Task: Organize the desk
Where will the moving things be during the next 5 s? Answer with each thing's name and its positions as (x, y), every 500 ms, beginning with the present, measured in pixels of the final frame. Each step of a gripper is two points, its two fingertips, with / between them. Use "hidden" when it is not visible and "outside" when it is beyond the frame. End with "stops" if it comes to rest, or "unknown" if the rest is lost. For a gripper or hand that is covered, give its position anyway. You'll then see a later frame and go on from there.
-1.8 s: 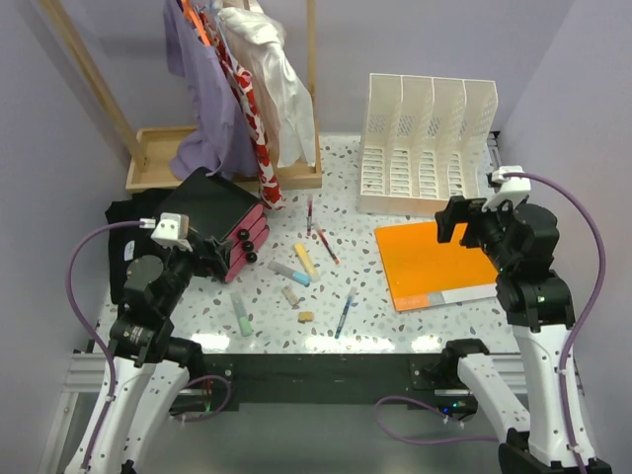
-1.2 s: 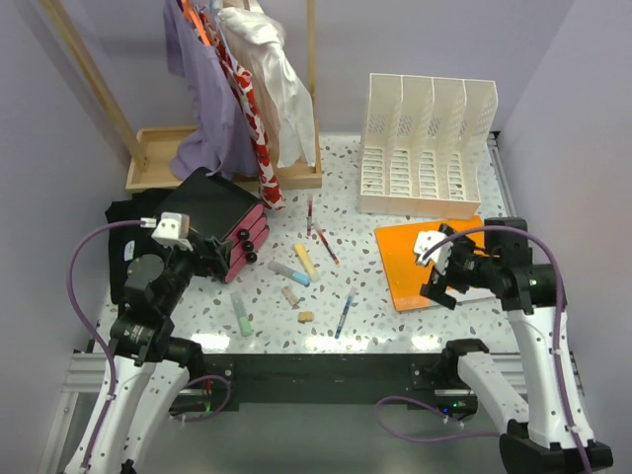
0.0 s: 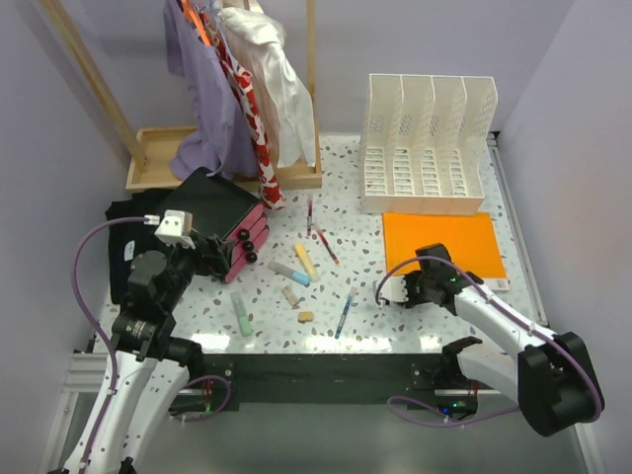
orange folder: (443, 255) (435, 257) (414, 266) (410, 272) (409, 277) (413, 278) (421, 275) (426, 271) (427, 249) (427, 195) (440, 112)
robot's left gripper: (198, 235)/(233, 240) (206, 235)/(239, 242) (249, 239)/(270, 265) (311, 263)/(316, 301) (341, 255)/(345, 292) (351, 269)/(351, 273) (362, 256)/(363, 259) (368, 252)/(369, 256) (366, 238)/(371, 264) (268, 202)/(299, 241) (240, 236)/(270, 266)
robot's right gripper: (414, 290)/(413, 283) (409, 291)/(409, 290) (399, 295)/(398, 295) (393, 291)/(393, 290) (392, 294)/(391, 293) (392, 287)/(392, 286) (402, 291)/(406, 259) (406, 274)/(409, 251) (408, 260)/(409, 256) (419, 193)/(421, 189) (453, 102)/(457, 101)

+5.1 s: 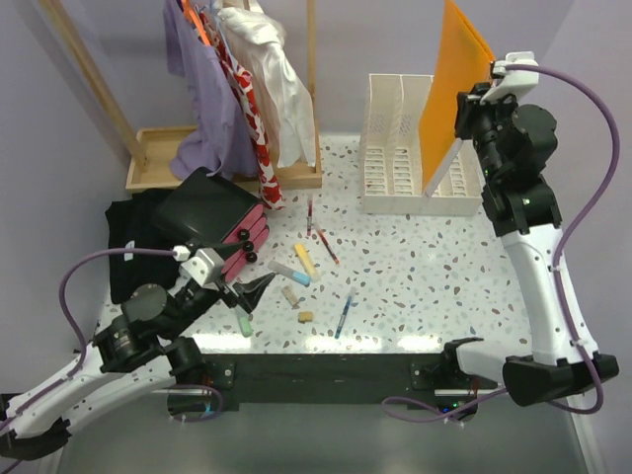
orange folder: (450, 95) (435, 93) (431, 94) (424, 102) (418, 110) (414, 109) (410, 108) (407, 108) (403, 114) (400, 122) (401, 122)
white file rack: (427, 144) (427, 144) (427, 144) (425, 144) (418, 142) (412, 139) (406, 137) (403, 136) stops
robot's left gripper: (245, 243)/(274, 272) (248, 254)/(276, 281) (248, 254)/(276, 281) (249, 254)/(277, 281) (252, 255)/(280, 282) (253, 255)/(281, 283) (253, 256)/(281, 283) (254, 256)/(281, 283) (254, 256)/(281, 283) (257, 257)/(284, 282) (276, 241)/(307, 259)
robot's right gripper: (460, 93)/(465, 93) (444, 90)/(447, 89) (438, 94)/(441, 93) (429, 104)/(432, 103) (421, 112)/(424, 111) (422, 112)/(425, 111) (417, 111)/(420, 109) (415, 110)/(418, 108) (410, 122)/(414, 119) (405, 137)/(433, 119) (417, 178)/(449, 155)

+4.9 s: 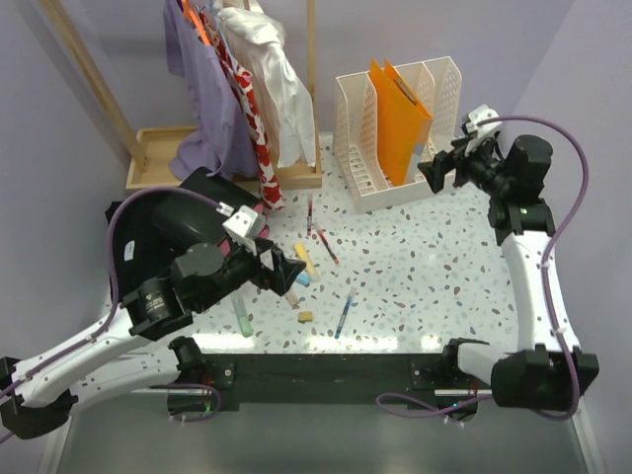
pink drawer with black knob: (215, 210) (215, 210) (215, 210) (215, 210) (221, 215) (236, 229) (242, 233) stops
robot's left gripper: (274, 243)/(305, 262) (256, 249)/(294, 251) (241, 247)/(270, 233) (231, 243)/(252, 227) (238, 239)/(246, 232) (258, 254)/(268, 248) (262, 261)/(277, 253) (261, 255)/(290, 243) (272, 263)/(300, 274) (268, 283)/(292, 298) (265, 284)/(286, 302)
robot's right gripper: (419, 164)/(451, 142) (403, 250)/(425, 231) (401, 262)/(424, 243) (403, 261)/(427, 242) (403, 261)/(427, 242) (403, 261)/(427, 242) (403, 261)/(427, 242) (404, 260)/(428, 241) (399, 269)/(417, 243) (379, 318)/(365, 288) (358, 321)/(343, 303)

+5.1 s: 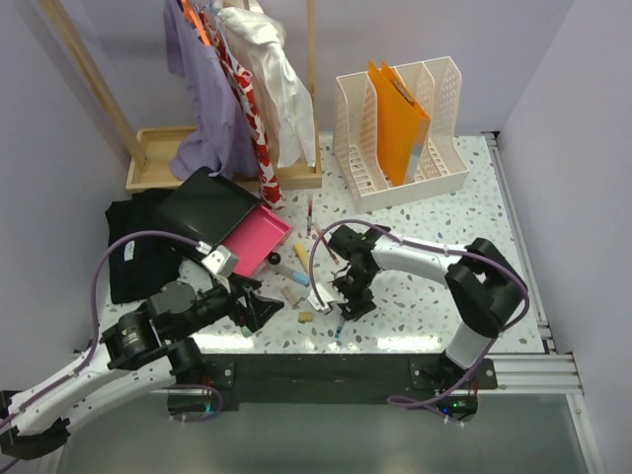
pink drawer with black knob: (244, 235) (246, 236) (248, 238) (250, 240) (252, 242) stops
blue pen: (345, 313) (345, 313) (349, 310) (341, 273) (291, 247) (261, 256) stops
robot's right gripper: (354, 320)/(340, 305) (349, 311)/(343, 302) (356, 307)/(354, 304) (338, 268)/(336, 265) (282, 228)/(281, 224) (262, 234)/(260, 227) (268, 240)/(269, 214) (302, 216)/(323, 193) (320, 232)/(340, 222) (324, 237)/(341, 229) (326, 236)/(332, 233)

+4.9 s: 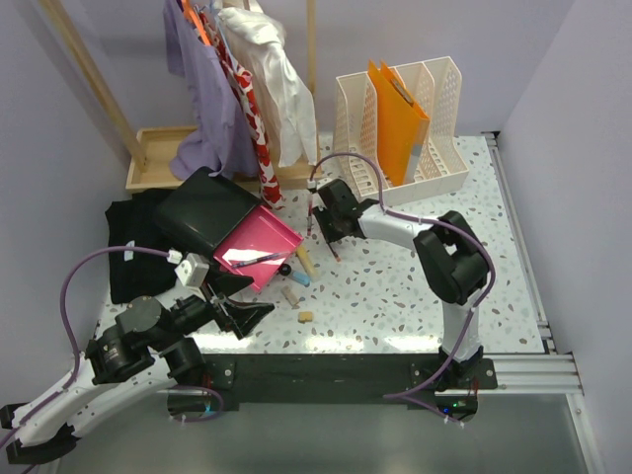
red pen with orange tip: (328, 242) (332, 239) (340, 239) (328, 238) (275, 242) (260, 247) stops
robot's left gripper: (255, 279)/(274, 303) (255, 279)/(274, 303) (254, 278)/(274, 303) (255, 279)/(274, 304) (254, 278)/(273, 303) (254, 278)/(273, 302) (251, 275)/(271, 297) (286, 249)/(315, 266) (324, 211)/(350, 216) (308, 211)/(321, 213) (304, 216)/(316, 219)
robot's right gripper: (326, 236)/(332, 233) (328, 236)/(334, 232) (341, 239)/(342, 239) (318, 225)/(318, 224) (256, 242)/(256, 241) (254, 246)/(254, 230) (304, 241)/(307, 216) (372, 252)/(392, 228) (386, 236)/(410, 221) (390, 233)/(415, 218) (390, 233)/(415, 218)

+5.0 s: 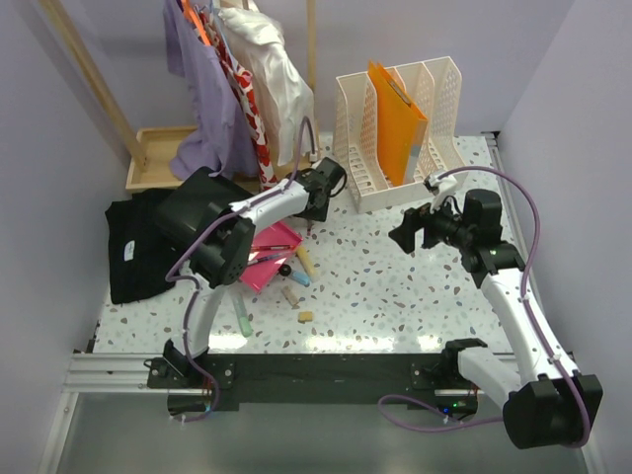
dark red pen: (309, 215) (314, 216) (321, 228) (334, 225) (300, 223) (275, 254) (274, 254) (272, 252) (270, 252) (269, 253) hidden
robot's left gripper: (304, 216)/(316, 218) (311, 220)/(314, 221) (320, 233)/(321, 234) (330, 232)/(331, 233) (295, 225)/(296, 227) (253, 231)/(254, 233) (251, 231)/(252, 233) (248, 230)/(251, 236) (252, 223)/(263, 238) (266, 232)/(287, 249) (293, 264)/(310, 275)

